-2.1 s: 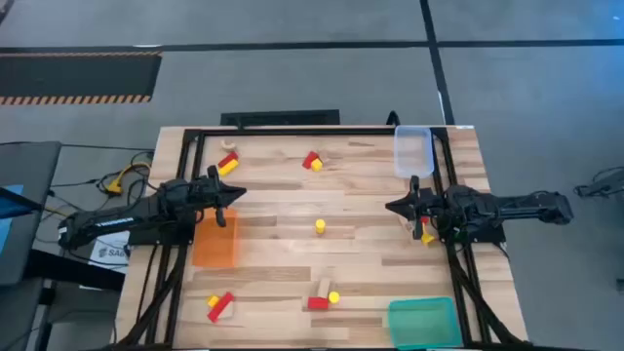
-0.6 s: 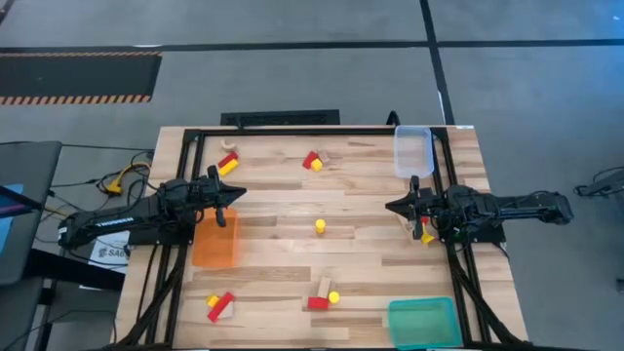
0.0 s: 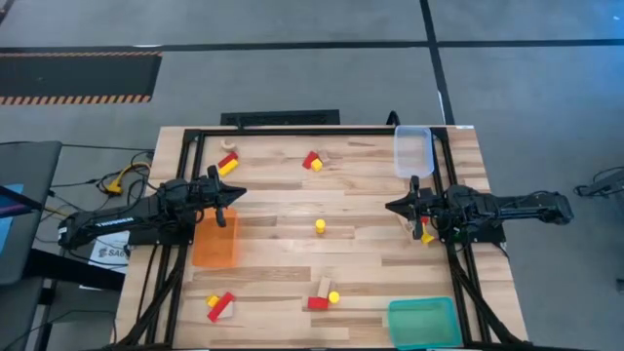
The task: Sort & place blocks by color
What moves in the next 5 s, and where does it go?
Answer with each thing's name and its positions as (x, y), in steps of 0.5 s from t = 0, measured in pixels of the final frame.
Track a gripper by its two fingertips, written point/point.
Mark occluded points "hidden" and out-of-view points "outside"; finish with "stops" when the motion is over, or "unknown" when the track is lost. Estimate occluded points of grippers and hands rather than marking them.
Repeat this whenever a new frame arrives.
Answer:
robot's left gripper: (248, 192)/(248, 192) (247, 189)/(247, 189) (231, 144)/(231, 144) (240, 124)/(242, 125) (231, 124)/(239, 135) (228, 134)/(234, 146) (231, 143)/(238, 153) (228, 147)/(234, 153) (236, 144)/(237, 146) (280, 154)/(281, 156) (253, 226)/(253, 227)
robot's right gripper: (385, 208)/(385, 205) (385, 208)/(385, 205) (387, 195)/(387, 192) (387, 191)/(388, 189) (387, 193)/(387, 191) (386, 194)/(387, 192) (386, 194)/(387, 192) (386, 194)/(387, 192) (386, 194)/(387, 192) (387, 193)/(387, 191) (391, 188)/(391, 186)

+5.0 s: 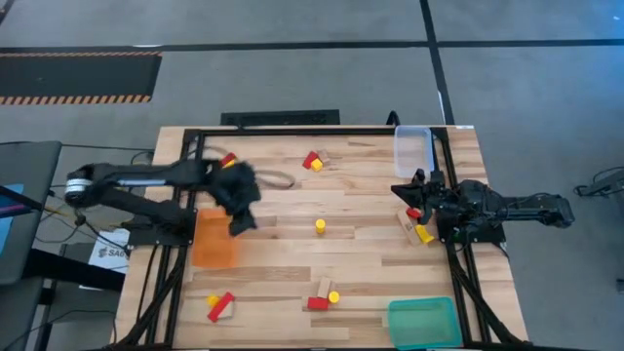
robot's left gripper: (253, 226)/(253, 227) (231, 232)/(232, 233) (221, 231)/(223, 233) (221, 232)/(227, 240) (254, 205)/(255, 218) (286, 193)/(286, 207) (306, 196)/(305, 209) (317, 207)/(316, 220) (304, 163)/(312, 178) (309, 149)/(320, 157) (309, 160)/(319, 170)
robot's right gripper: (391, 188)/(391, 186) (387, 177)/(387, 174) (359, 178)/(360, 175) (341, 182)/(342, 178) (339, 188)/(341, 178) (356, 218)/(358, 205) (404, 230)/(412, 223) (403, 230)/(411, 222) (401, 229)/(408, 222) (393, 224)/(400, 217) (393, 224)/(399, 218)

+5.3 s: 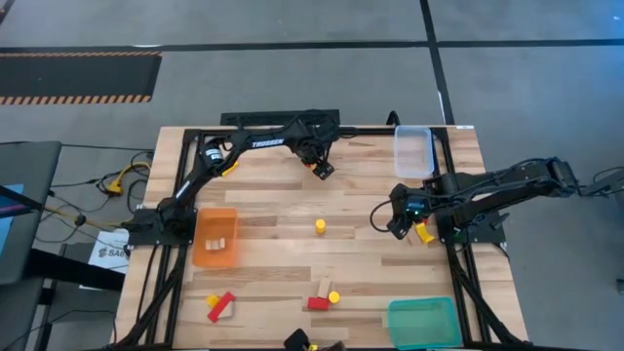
short yellow cylinder: (317, 165) (317, 165) hidden (377, 153) (387, 155) (398, 157) (400, 159) (399, 163) (394, 173) (384, 186) (378, 194)
robot's left gripper: (310, 160)/(319, 170) (309, 159)/(315, 165) (334, 160)/(337, 164) (381, 154)/(383, 158) (401, 152)/(404, 156) (401, 156)/(403, 161) (398, 160)/(400, 165) (401, 157)/(403, 164) (400, 151)/(403, 163) (346, 148)/(348, 160) (289, 116)/(295, 129)
robot's right gripper: (393, 224)/(399, 217) (393, 222)/(399, 216) (392, 221)/(399, 215) (402, 213)/(408, 208) (399, 196)/(404, 193) (396, 196)/(401, 194) (394, 192)/(398, 189) (393, 188)/(397, 186) (392, 187)/(396, 185) (388, 190)/(393, 185) (375, 185)/(386, 179)

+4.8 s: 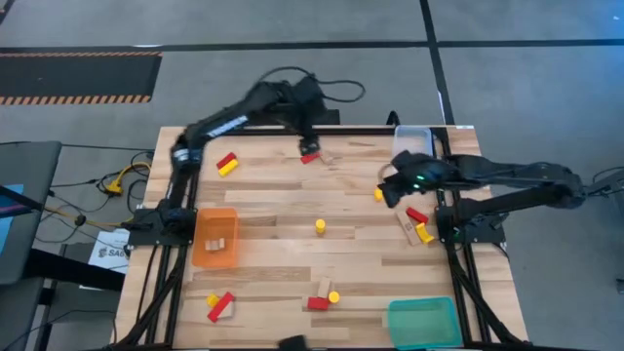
short yellow cylinder: (378, 194) hidden hidden hidden hidden hidden (411, 157) hidden (411, 157) stops
robot's left gripper: (310, 126)/(314, 139) (277, 125)/(284, 137) (270, 138)/(278, 148) (269, 138)/(277, 148) (255, 130)/(264, 141) (235, 130)/(246, 140) (225, 140)/(236, 149) (236, 166)/(247, 173) (249, 169)/(258, 177) (239, 156)/(249, 161) (249, 190)/(256, 198)
robot's right gripper: (377, 185)/(384, 179) (376, 188)/(389, 181) (374, 198)/(386, 190) (378, 194)/(383, 191) (409, 145)/(415, 142) (411, 148)/(426, 141) (397, 152)/(416, 144) (373, 181)/(388, 170) (373, 203)/(387, 191) (373, 212)/(386, 199) (372, 207)/(385, 192)

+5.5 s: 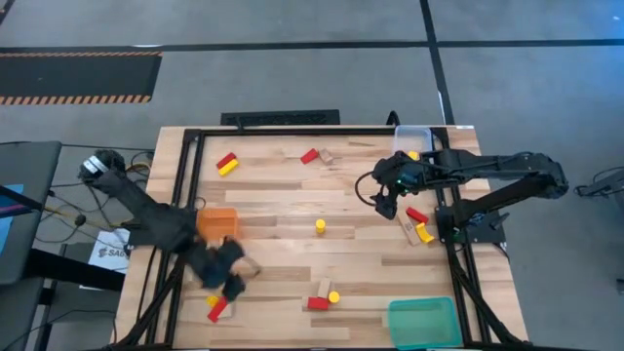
robot's left gripper: (236, 284)/(243, 293) (222, 308)/(227, 317) (223, 304)/(231, 321) (230, 295)/(235, 307) (242, 289)/(242, 290) (252, 293)/(250, 307) (252, 270)/(252, 296) (251, 273)/(251, 298) (250, 274)/(251, 296) (250, 280)/(251, 294) (259, 272)/(260, 285)
robot's right gripper: (370, 198)/(378, 178) (367, 203)/(378, 186) (367, 218)/(380, 203) (368, 219)/(380, 204) (369, 214)/(381, 198) stops

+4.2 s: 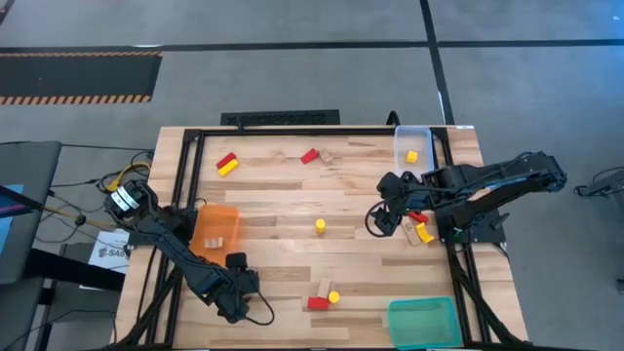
robot's left gripper: (250, 277)/(251, 296) (251, 279)/(252, 292) (255, 244)/(259, 257) (225, 214)/(233, 223) (215, 208)/(230, 218) (244, 206)/(256, 217) (266, 198)/(276, 211) (266, 195)/(277, 206) stops
robot's right gripper: (371, 214)/(383, 197) (371, 214)/(383, 197) (371, 214)/(382, 197) (371, 215)/(382, 198) (371, 215)/(382, 198) (392, 220)/(407, 206) (407, 224)/(423, 213) (396, 222)/(412, 213) (397, 226)/(412, 216) (412, 218)/(426, 205) (411, 221)/(423, 211)

